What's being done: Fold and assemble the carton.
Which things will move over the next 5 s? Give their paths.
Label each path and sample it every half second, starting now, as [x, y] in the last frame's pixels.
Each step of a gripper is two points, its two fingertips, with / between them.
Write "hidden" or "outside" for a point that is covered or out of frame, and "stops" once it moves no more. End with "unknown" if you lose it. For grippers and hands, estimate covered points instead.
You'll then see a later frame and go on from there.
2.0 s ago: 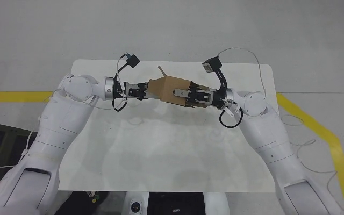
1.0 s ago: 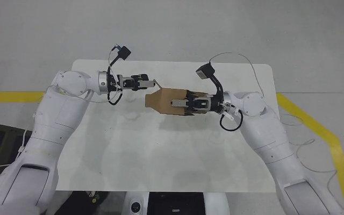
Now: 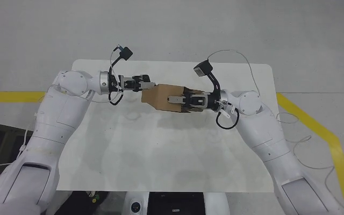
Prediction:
brown cardboard carton: [170, 98] [168, 99] [175, 97] [184, 95] [181, 95] [179, 96] [178, 96] [176, 96] [173, 97] stops
robot's left gripper: [149, 82]/[155, 86] [150, 84]/[156, 88] [150, 83]/[155, 88] [149, 82]/[154, 86] [148, 81]/[156, 89] [147, 80]/[156, 89] [148, 81]/[156, 89] [150, 82]/[157, 90] [152, 84]/[156, 92] stops
robot's right gripper: [168, 99]/[168, 99] [165, 100]/[165, 100] [171, 97]/[171, 97] [179, 96]/[179, 96] [174, 97]/[174, 97] [175, 96]/[175, 96] [173, 95]/[173, 95] [168, 97]/[168, 96] stops

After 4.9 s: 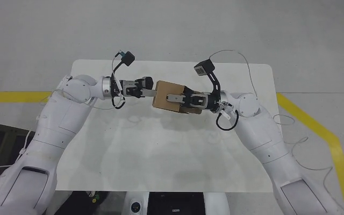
brown cardboard carton: [173, 97] [170, 100] [169, 101] [178, 100] [181, 112] stops
robot's left gripper: [153, 83]/[157, 94] [155, 85]/[158, 95] [157, 87]/[159, 97] [150, 81]/[153, 91] [145, 73]/[152, 93] [146, 78]/[153, 108] [156, 89]/[161, 123] [163, 97]/[166, 130] [167, 99]/[171, 131] [169, 96]/[173, 128] [170, 96]/[173, 128]
robot's right gripper: [167, 98]/[167, 97] [164, 100]/[164, 100] [163, 101]/[163, 101] [171, 99]/[171, 99] [173, 112]/[173, 112] [175, 108]/[179, 113] [186, 104]/[188, 106] [189, 105]/[192, 104] [189, 118]/[189, 118] [194, 124]/[194, 124] [189, 122]/[189, 122]

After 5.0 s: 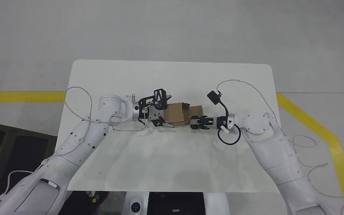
brown cardboard carton: [180, 114] [176, 113] [175, 111] [175, 110] [171, 111] [169, 111] [169, 111] [169, 111] [170, 117] [171, 123] [171, 129]
robot's left gripper: [170, 96]/[173, 128] [170, 99]/[173, 131] [163, 89]/[168, 121] [161, 96]/[166, 128] [156, 87]/[164, 119] [151, 75]/[162, 104] [149, 74]/[160, 104] [149, 75]/[160, 104] [149, 74]/[160, 103] [148, 74]/[159, 103] [146, 73]/[158, 102]
robot's right gripper: [189, 122]/[189, 122] [180, 123]/[180, 123] [184, 120]/[184, 120] [187, 112]/[187, 112] [183, 112]/[183, 112] [184, 110]/[184, 110] [190, 108]/[195, 103] [186, 105]/[190, 100] [187, 106]/[187, 106] [188, 112]/[191, 110] [186, 112]/[191, 107]

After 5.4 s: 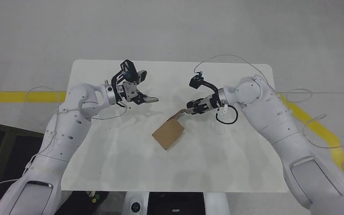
brown cardboard carton: [169, 132] [168, 133] [168, 134] [163, 128] [159, 119] [166, 120] [166, 113] stops
robot's left gripper: [146, 73]/[158, 102] [146, 74]/[158, 102] [146, 75]/[158, 103] [147, 75]/[158, 103] [147, 75]/[158, 103] [145, 74]/[157, 102] [145, 74]/[157, 102] [142, 78]/[151, 108] [147, 94]/[149, 128] [155, 93]/[154, 126] [154, 91]/[154, 122]
robot's right gripper: [185, 112]/[187, 110] [180, 117]/[183, 110] [179, 114]/[180, 109] [176, 113]/[176, 113] [183, 114]/[183, 114] [188, 114]/[188, 114] [184, 111]/[191, 109] [179, 102]/[186, 99] [172, 113]/[181, 103] [172, 120]/[181, 109] [172, 123]/[181, 111]

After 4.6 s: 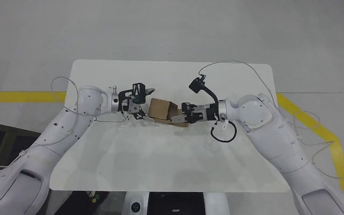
robot's left gripper: [154, 90]/[155, 122] [155, 92]/[154, 124] [157, 96]/[155, 128] [160, 97]/[159, 129] stops
robot's right gripper: [172, 121]/[181, 110] [172, 123]/[181, 111] [172, 123]/[179, 116] [184, 111]/[185, 111] [174, 116]/[174, 116] [167, 117]/[167, 117] [174, 113]/[175, 113] [184, 120]/[184, 120] [182, 119]/[182, 119] [174, 115]/[174, 115] [166, 116]/[166, 116]

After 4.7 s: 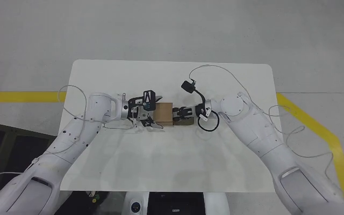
robot's right gripper: [170, 115]/[170, 115] [166, 116]/[166, 116] [178, 110]/[178, 111] [191, 116]/[196, 117] [191, 117]/[196, 118] [184, 116]/[188, 117] [179, 113]/[182, 114] [180, 110]/[182, 112] [181, 108]/[182, 110] [179, 112]/[180, 113] [175, 114]/[176, 115]

